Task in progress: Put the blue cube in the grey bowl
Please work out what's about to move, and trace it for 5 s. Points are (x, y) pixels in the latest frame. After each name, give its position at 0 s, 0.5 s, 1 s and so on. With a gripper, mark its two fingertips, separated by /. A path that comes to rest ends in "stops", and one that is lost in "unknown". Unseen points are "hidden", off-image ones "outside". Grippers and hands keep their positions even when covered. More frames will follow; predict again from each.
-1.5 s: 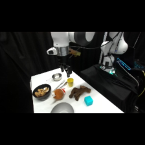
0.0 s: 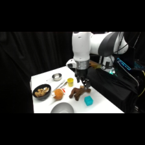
blue cube: (89, 101) (89, 101) (89, 101) (89, 101) (89, 101) (89, 100) (88, 99) (88, 98) (84, 97) (79, 95) (71, 100)
robot gripper: (78, 82)/(86, 89) (81, 88)/(88, 95) (84, 93)/(90, 101) (86, 95)/(92, 103) (87, 97)/(92, 105) (87, 99)/(92, 105) (87, 97)/(91, 103) (87, 96)/(90, 101) (83, 95)/(86, 100) (78, 93)/(81, 98) (71, 98)/(74, 103)

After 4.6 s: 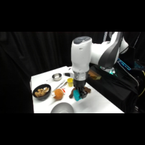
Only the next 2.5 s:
blue cube: (78, 95) (70, 101) (61, 107) (59, 112) (60, 113) (61, 113)
robot gripper: (77, 93)/(80, 98) (69, 99)/(73, 105) (61, 105)/(64, 112) (60, 111)/(62, 118) (57, 111)/(60, 122) (55, 106)/(58, 119)

